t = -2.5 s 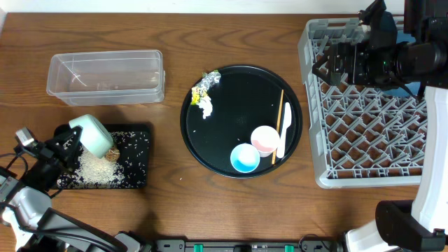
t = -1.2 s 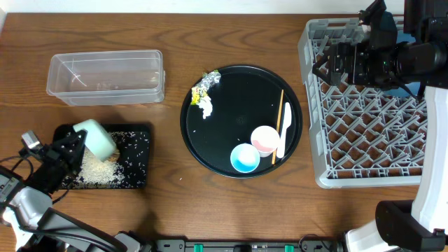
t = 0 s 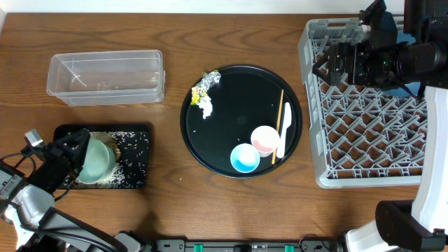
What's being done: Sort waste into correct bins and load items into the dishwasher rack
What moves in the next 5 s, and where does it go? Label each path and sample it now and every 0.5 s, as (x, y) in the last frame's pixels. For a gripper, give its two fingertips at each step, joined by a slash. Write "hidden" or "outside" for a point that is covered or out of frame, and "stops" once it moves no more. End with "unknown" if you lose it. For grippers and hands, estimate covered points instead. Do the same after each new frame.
mint green bowl: (94, 162) (96, 163) (97, 164) (97, 163) (100, 164) (99, 153) (103, 146) (120, 138) (159, 136) (203, 149) (196, 144)
brown food piece: (111, 150) (112, 149) (112, 149) (112, 149) (113, 147) (118, 144) (120, 142) hidden (120, 142) stops
left gripper: (85, 131)/(89, 136) (99, 131)/(103, 135) (112, 132)/(116, 136) (115, 138)/(118, 143) (108, 145)/(112, 149) (103, 139)/(106, 143) (105, 136)/(109, 139) (120, 132)/(124, 135) (153, 139)/(157, 143) (198, 157)/(201, 162) (197, 150)/(199, 154)

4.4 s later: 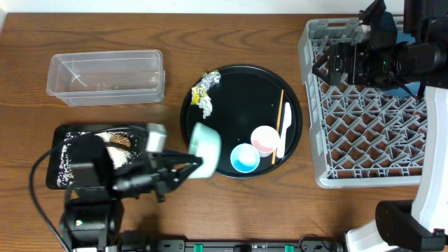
mint green bowl: (204, 150) (197, 145) (190, 140) (183, 135) (196, 125) (196, 124) (209, 129) (214, 131) stops
left gripper: (199, 159)/(201, 163) (197, 152)/(200, 155) (196, 144)/(199, 148) (194, 137)/(197, 140) (207, 126)/(211, 129) (206, 123)/(210, 126) (216, 129)/(223, 134) (212, 127)/(224, 137) (156, 138)/(165, 148) (141, 142)/(148, 149) (139, 142)/(145, 146)
right gripper: (313, 67)/(313, 71) (313, 67)/(313, 71) (313, 67)/(313, 71) (313, 67)/(313, 71) (313, 67)/(313, 71) (313, 67)/(313, 71) (313, 67)/(313, 71) (313, 67)/(313, 71) (313, 67)/(313, 71) (277, 72)/(279, 80) (232, 79)/(236, 90)

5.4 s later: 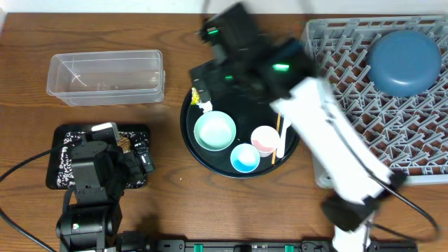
mint green bowl: (215, 131) (215, 131) (215, 131) (212, 130) (227, 104) (266, 75) (366, 68) (427, 99) (447, 134) (442, 141) (438, 139)
light blue cup: (245, 158) (245, 158) (245, 158) (241, 158) (238, 157) stops
right gripper: (197, 84)/(202, 98) (215, 106)/(208, 117) (224, 115)/(214, 126) (225, 119)/(218, 126) (245, 97)/(239, 102) (287, 71)/(282, 75) (374, 67)/(369, 71) (428, 94)/(423, 98) (447, 121)/(444, 124) (442, 129)/(438, 132) (434, 125)/(430, 128)

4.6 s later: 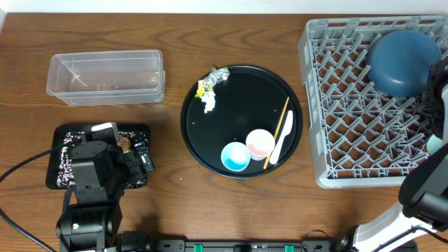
mint green bowl: (441, 141) (437, 138) (430, 134) (427, 129) hidden (377, 97) (377, 95) (377, 93) (377, 93) (376, 94) (377, 97)
right gripper: (440, 130)/(436, 133) (431, 125)/(427, 127) (420, 120)/(416, 123) (405, 112)/(401, 115) (365, 99)/(360, 104) (360, 91)/(352, 97) (372, 84)/(367, 89) (381, 80)/(376, 86) (382, 79)/(377, 85) (380, 81)/(375, 86) (380, 82)/(375, 88)

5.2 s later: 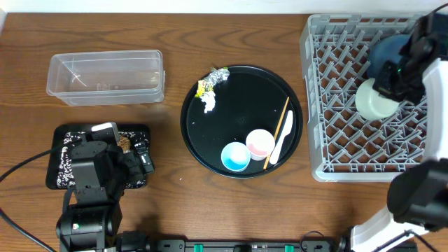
left gripper: (137, 143)/(143, 144) (137, 143)/(143, 144) (137, 143)/(143, 144) (137, 143)/(143, 144) (137, 143)/(143, 144) (144, 145)/(150, 147) (178, 158)/(181, 161) (207, 172)/(209, 176) (213, 163)/(218, 167) (218, 154)/(227, 157) (221, 150)/(228, 153)
right gripper: (381, 81)/(376, 88) (333, 91)/(330, 99) (284, 102)/(284, 110) (291, 97)/(292, 105) (346, 81)/(346, 88) stops

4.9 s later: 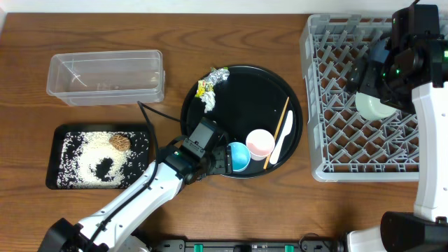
light blue cup: (236, 157) (233, 158) (232, 159) (236, 155) (238, 146) (248, 107) (253, 83) (248, 88) (256, 95) stops
left gripper: (221, 150)/(229, 153) (220, 152)/(224, 154) (218, 153)/(222, 155) (217, 151)/(221, 155) (218, 145)/(222, 149) (230, 110)/(233, 114) (235, 87)/(238, 91) (230, 93)/(231, 98) (238, 101)/(239, 106) stops
right gripper: (349, 81)/(349, 88) (349, 81)/(349, 88) (349, 81)/(349, 88) (349, 81)/(349, 88) (349, 81)/(349, 88) (330, 81)/(330, 86) (320, 87)/(320, 93) (326, 98)/(324, 109) (313, 89)/(308, 101) (298, 80)/(291, 98) (293, 80)/(286, 101)

